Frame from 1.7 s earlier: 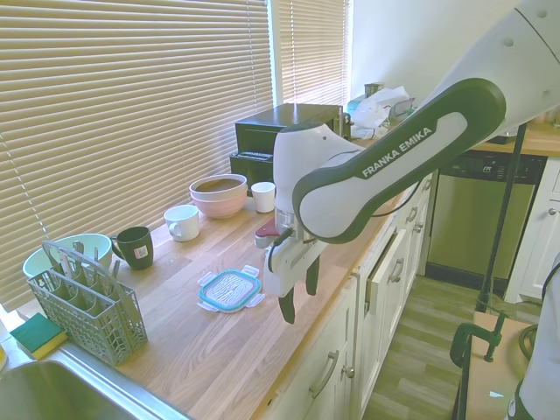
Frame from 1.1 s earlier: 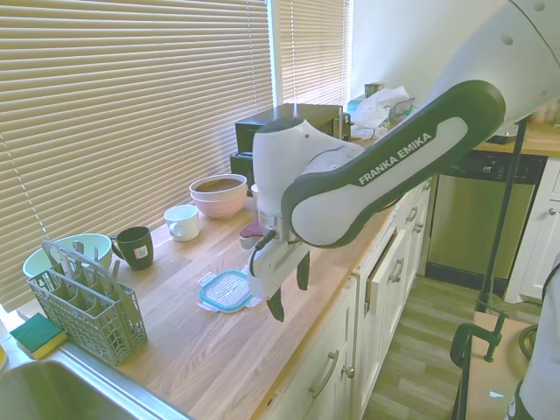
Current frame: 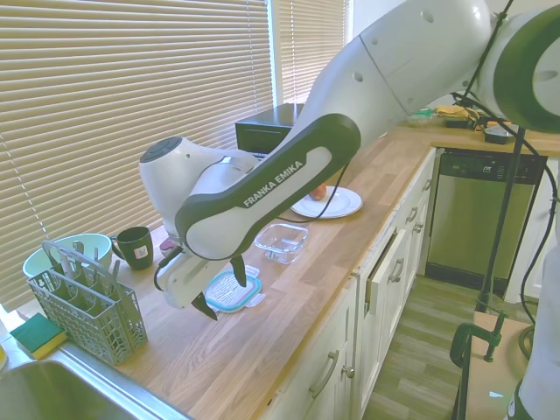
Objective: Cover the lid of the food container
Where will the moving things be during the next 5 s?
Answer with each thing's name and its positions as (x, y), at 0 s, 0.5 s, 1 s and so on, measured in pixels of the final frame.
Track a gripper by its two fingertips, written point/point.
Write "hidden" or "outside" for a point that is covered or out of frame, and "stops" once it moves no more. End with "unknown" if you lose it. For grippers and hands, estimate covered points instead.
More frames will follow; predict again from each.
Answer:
clear lid with blue rim: (230, 290) (230, 290) (230, 290) (230, 290) (230, 290) (233, 287) (236, 284) (238, 283) (237, 280) stops
robot gripper: (216, 320)/(244, 287) (209, 316)/(236, 283) (210, 316)/(235, 283) (212, 315)/(235, 283) (213, 315)/(235, 283) (219, 310)/(233, 290) (224, 306)/(231, 297) (225, 301)/(228, 297) (221, 291)/(225, 286) (232, 272)/(235, 267) (238, 257)/(242, 253)

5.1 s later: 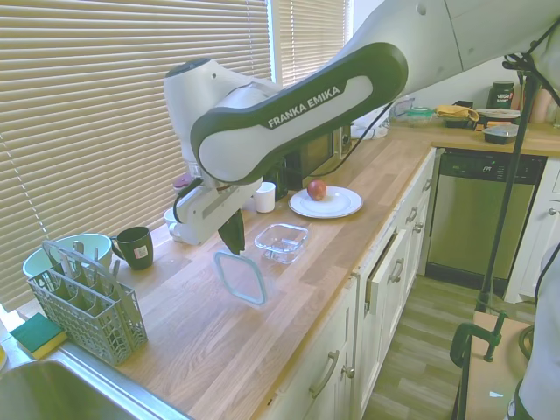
clear lid with blue rim: (241, 277) (254, 261) (264, 245) (269, 232) (272, 226) (273, 227) (276, 227) (277, 229) (280, 229) stops
robot gripper: (239, 255)/(242, 251) (251, 239)/(254, 235) (262, 223)/(265, 220) (269, 209)/(272, 207) (272, 204)/(276, 201) (278, 203)/(282, 201) (285, 203)/(288, 200) (293, 210)/(297, 207) (299, 212)/(302, 210) (299, 218)/(303, 215) (300, 219)/(304, 216)

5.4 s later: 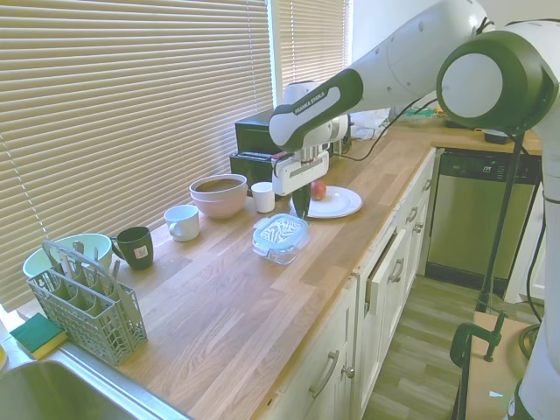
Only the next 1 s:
robot gripper: (301, 219)/(305, 216) (294, 215)/(306, 209) (293, 211)/(312, 201)

